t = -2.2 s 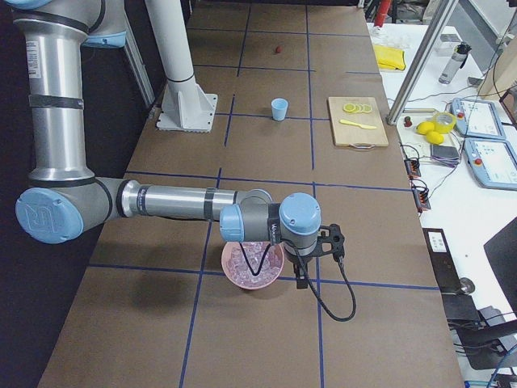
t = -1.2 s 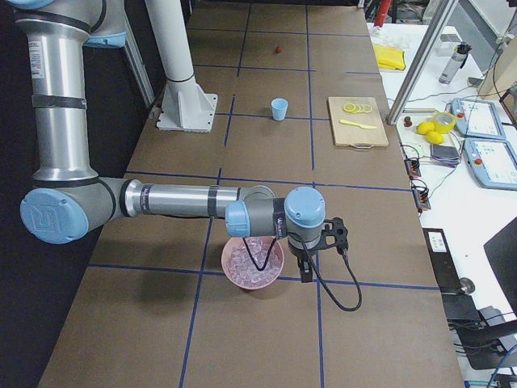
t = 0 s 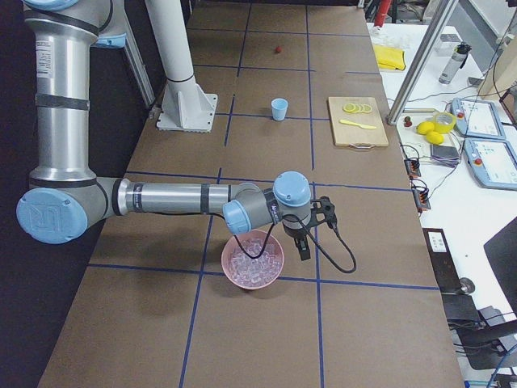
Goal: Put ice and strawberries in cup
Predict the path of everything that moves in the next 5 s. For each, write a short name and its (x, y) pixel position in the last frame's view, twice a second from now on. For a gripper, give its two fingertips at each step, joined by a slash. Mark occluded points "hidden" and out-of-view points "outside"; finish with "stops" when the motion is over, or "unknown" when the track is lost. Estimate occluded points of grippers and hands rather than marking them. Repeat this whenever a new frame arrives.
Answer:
robot's right gripper: (296, 229)/(304, 255) (281, 221)/(290, 244) (273, 225)/(283, 246) (269, 231)/(280, 249) (264, 236)/(276, 254) (261, 241)/(272, 258) (259, 246)/(268, 261) (258, 249)/(266, 263) stops

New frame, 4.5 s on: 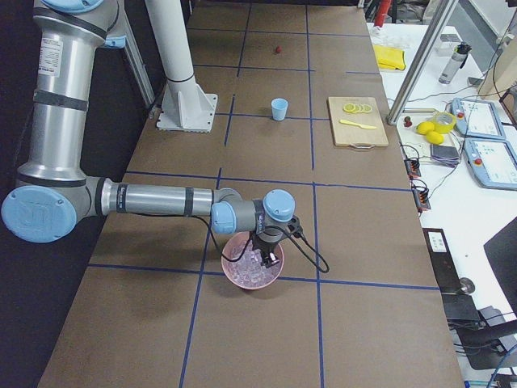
clear ice cube: (269, 264) (269, 264) (269, 264) (269, 264) (276, 246) (285, 220) (294, 195) (294, 158) (294, 120) (291, 100) (286, 98)
robot's right gripper: (255, 249)/(263, 263) (254, 250)/(262, 264) (254, 251)/(261, 263) (255, 253)/(260, 262) (258, 250)/(261, 255) (267, 223)/(270, 229) (287, 189)/(290, 194) (306, 150)/(309, 155) (302, 111)/(303, 116) (285, 91)/(285, 95) (276, 93)/(276, 96)

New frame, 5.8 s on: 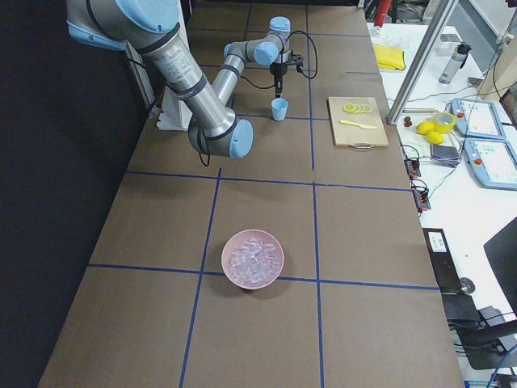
robot's right gripper: (277, 94)/(277, 97) (280, 96)/(280, 99) (279, 97)/(279, 100) (278, 95)/(279, 102) (281, 86)/(282, 98) (296, 83)/(297, 96) (297, 105)/(301, 118) (288, 138)/(297, 153) (277, 162)/(288, 183) (270, 181)/(279, 204) (262, 201)/(269, 225)

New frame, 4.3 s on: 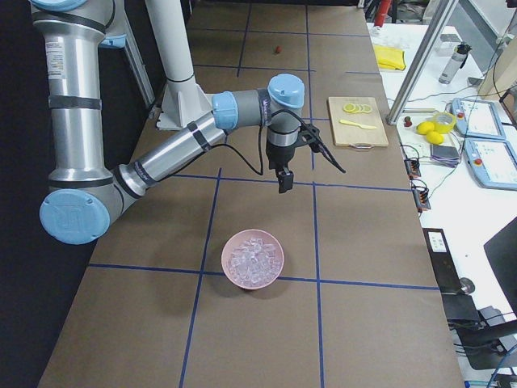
robot's left gripper: outside outside outside stops
robot's right gripper: (273, 170)/(282, 192) (266, 195)/(274, 218) (260, 207)/(267, 231) (253, 213)/(262, 235) (249, 227)/(258, 248) (245, 235)/(253, 255) (244, 239)/(251, 255) (243, 243)/(249, 258) (241, 247)/(248, 262) stops

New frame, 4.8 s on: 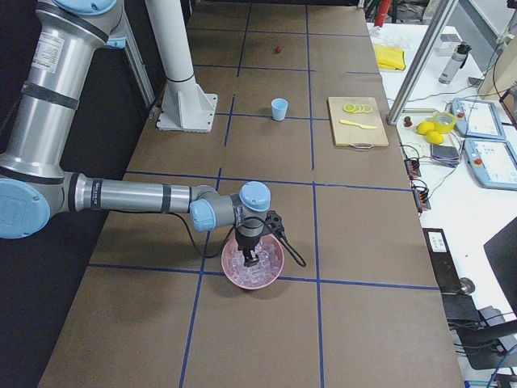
clear ice cube: (250, 265) (252, 254) (254, 242) (268, 211) (293, 162) (288, 130) (279, 101) (276, 95) (276, 95) (277, 98) (278, 101)
robot's right gripper: (241, 250)/(247, 264) (242, 251)/(247, 262) (246, 246)/(249, 252) (263, 206)/(265, 211) (289, 161)/(292, 166) (288, 123)/(290, 127) (276, 99)/(278, 103) (272, 92)/(273, 95) (274, 94)/(275, 97) (276, 98)/(276, 101) (276, 99)/(277, 102)

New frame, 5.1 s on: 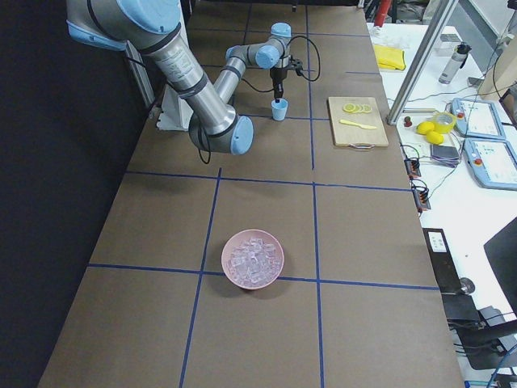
robot's right gripper: (276, 98)/(277, 102) (275, 95)/(278, 103) (277, 89)/(280, 101) (283, 86)/(286, 98) (290, 118)/(296, 134) (281, 172)/(291, 192) (262, 219)/(274, 241) (259, 243)/(271, 265) (258, 251)/(267, 267) (252, 254)/(260, 268) (249, 258)/(257, 273)

